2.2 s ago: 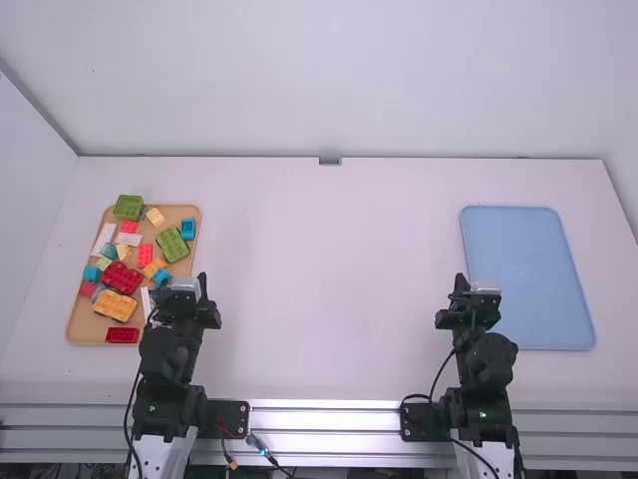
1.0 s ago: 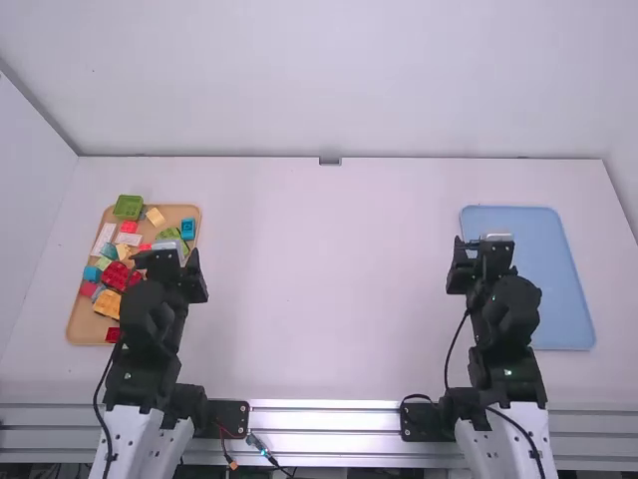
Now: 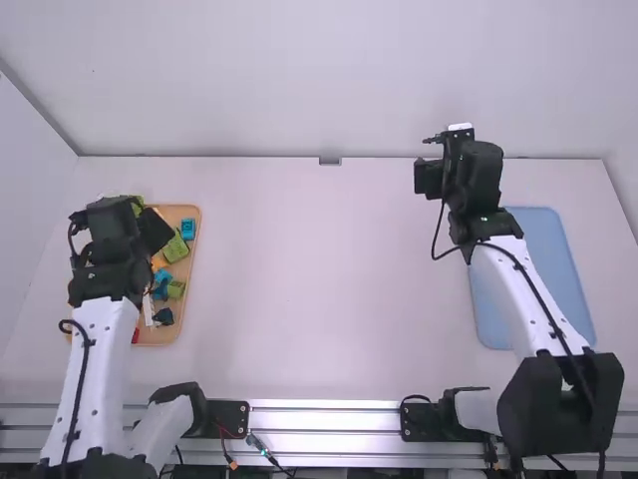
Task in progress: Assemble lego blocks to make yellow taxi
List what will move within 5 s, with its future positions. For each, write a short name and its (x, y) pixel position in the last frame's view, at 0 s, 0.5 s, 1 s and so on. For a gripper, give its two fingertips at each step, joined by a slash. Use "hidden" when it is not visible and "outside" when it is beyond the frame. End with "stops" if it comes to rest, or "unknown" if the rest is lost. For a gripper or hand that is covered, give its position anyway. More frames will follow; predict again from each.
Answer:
yellow wheeled car base: hidden hidden (115, 305) (115, 305) (115, 305) (115, 306) (116, 306) (113, 300) (148, 260) (290, 244) (312, 267)
robot's left gripper: (120, 246)/(156, 218) (96, 305)/(120, 264) (103, 311)/(129, 275) (106, 317)/(131, 288) (108, 322)/(128, 296) (112, 324)/(132, 300) (114, 321)/(132, 301) (111, 319)/(129, 299) (143, 258)/(168, 248) (271, 245)/(287, 263) (309, 271)/(313, 293)
robot's right gripper: (421, 161)/(465, 154) (416, 152)/(462, 145) (416, 148)/(462, 142) (416, 147)/(462, 143) (415, 147)/(461, 142) (413, 148)/(459, 142) (413, 148)/(459, 142) (413, 148)/(459, 143) (413, 149)/(459, 144) (412, 155)/(457, 151) (412, 159)/(457, 154)

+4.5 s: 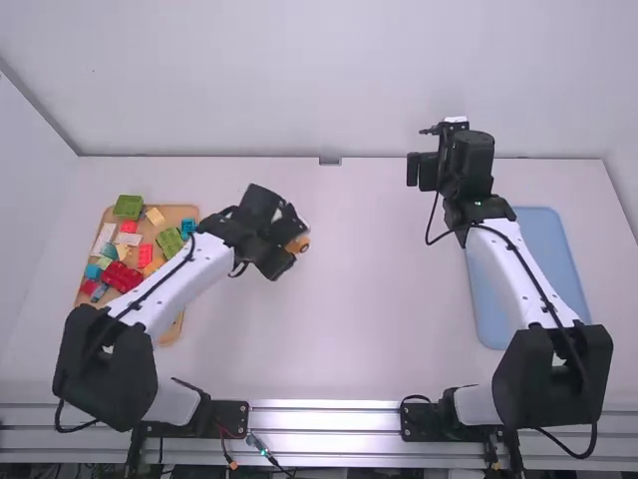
yellow wheeled car base: (290, 244) (312, 267) (326, 284) stops
robot's left gripper: (271, 245)/(287, 263) (309, 271)/(313, 293) (318, 274)/(319, 295) (318, 279)/(317, 301) (314, 259)/(316, 294) (281, 206)/(300, 238) (147, 209)/(188, 201) (104, 247)/(138, 227) (109, 253)/(136, 240) (113, 262)/(135, 250) (117, 260)/(137, 249)
robot's right gripper: (412, 155)/(457, 151) (412, 159)/(457, 154) (412, 159)/(457, 155) (412, 160)/(457, 155) (412, 160)/(457, 155) (412, 159)/(457, 155) (412, 161)/(457, 156) (406, 160)/(451, 154) (397, 160)/(441, 153) stops

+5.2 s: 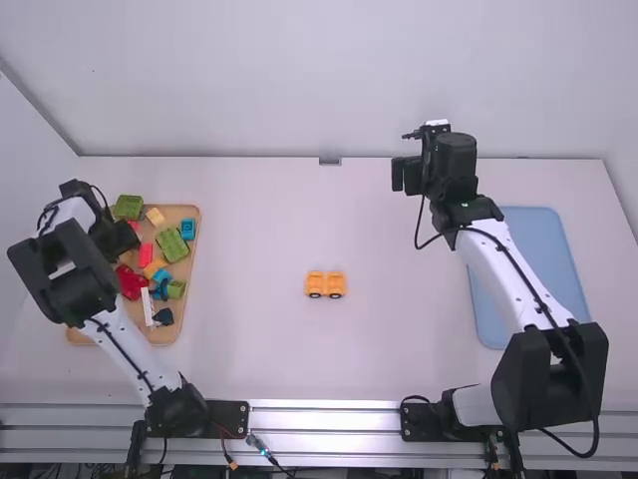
robot's left gripper: (117, 260)/(137, 249) (121, 263)/(138, 254) (119, 261)/(132, 255) (121, 259)/(128, 256) (123, 260)/(130, 256) (140, 229)/(147, 227) (200, 197)/(207, 198) (247, 200)/(254, 204) (295, 204)/(300, 210) (304, 195)/(309, 202) (316, 206)/(320, 213)
robot's right gripper: (397, 161)/(441, 154) (397, 160)/(441, 153) (397, 160)/(441, 154) (397, 160)/(441, 154) (397, 160)/(441, 154) (389, 162)/(432, 156) (384, 160)/(422, 157) (370, 168)/(399, 165) (328, 190)/(352, 177) (334, 203)/(352, 190) (328, 212)/(343, 208)

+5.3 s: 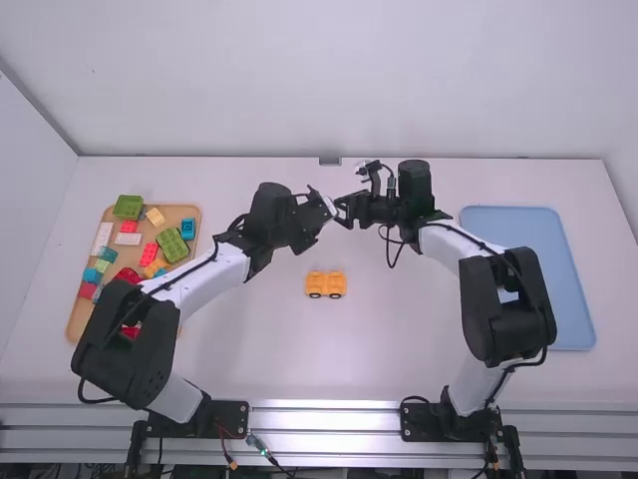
pale yellow brick: hidden hidden hidden hidden hidden (335, 217) (330, 223) (326, 226) (324, 230) stops
robot's left gripper: (320, 214)/(324, 221) (322, 215)/(326, 222) (327, 215)/(330, 222) (325, 212)/(331, 225) (311, 216)/(331, 251) (298, 196)/(314, 229) (308, 205)/(317, 239) (313, 212)/(319, 247) (315, 216)/(320, 247) (316, 219)/(319, 244) (321, 224)/(323, 244)
robot's right gripper: (322, 209)/(335, 203) (324, 214)/(334, 209) (324, 216)/(330, 213) (324, 216)/(328, 214) (330, 213)/(335, 210) (338, 219)/(342, 215) (327, 229)/(329, 219) (327, 231)/(328, 220) (323, 236)/(323, 225) stops

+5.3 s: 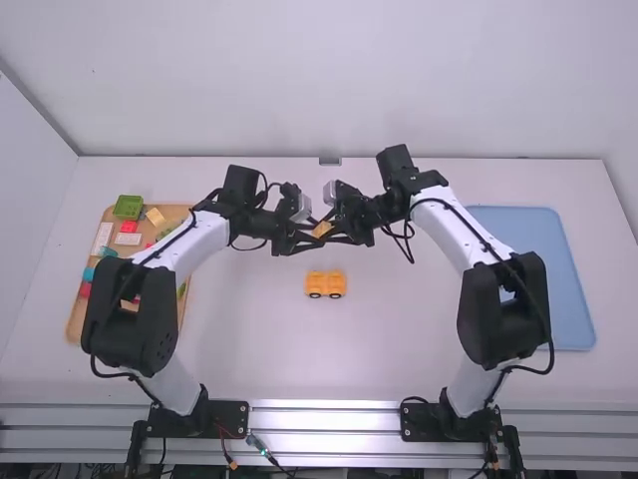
pale yellow brick: (321, 230) (322, 228) (323, 226) (326, 208) (329, 201) (331, 199) (334, 199) (337, 201) (339, 203) (343, 204) (362, 230)
robot's left gripper: (322, 227)/(323, 243) (324, 229)/(324, 239) (324, 225)/(325, 235) (328, 208)/(328, 219) (331, 199)/(331, 210) (334, 198)/(334, 209) (337, 200)/(338, 210) (338, 200)/(339, 210) (337, 185)/(340, 224) (322, 188)/(336, 219) (304, 183)/(322, 211)
robot's right gripper: (321, 239)/(321, 227) (322, 239)/(322, 223) (330, 236)/(328, 210) (344, 224)/(342, 195) (336, 212)/(333, 192) (336, 210)/(334, 193) (334, 209)/(332, 193) (333, 207)/(331, 194) (333, 206)/(331, 193) (329, 203)/(335, 197) (357, 228)/(366, 220)

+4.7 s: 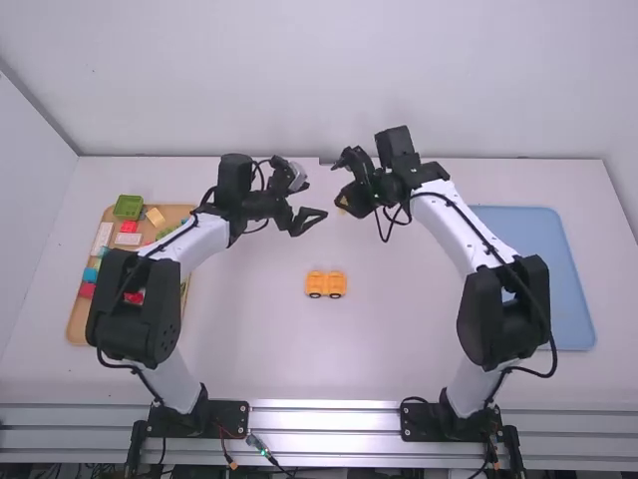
pale yellow brick: (345, 205) (373, 250) (382, 277) (380, 283) stops
robot's left gripper: (309, 185)/(326, 214) (304, 184)/(322, 211) (304, 185)/(322, 212) (301, 184)/(321, 211) (301, 184)/(321, 210) (301, 184)/(320, 210) (301, 183)/(321, 210) (301, 180)/(321, 207) (301, 184)/(320, 212) (309, 216)/(313, 253) (320, 239)/(320, 279)
robot's right gripper: (337, 202)/(346, 196) (368, 250)/(375, 241) (381, 287)/(385, 278) (374, 286)/(376, 277) (370, 287)/(372, 277) (372, 290)/(373, 280) (376, 290)/(376, 277) (366, 290)/(369, 258) (357, 249)/(367, 213) (361, 252)/(373, 218) (366, 275)/(372, 240)

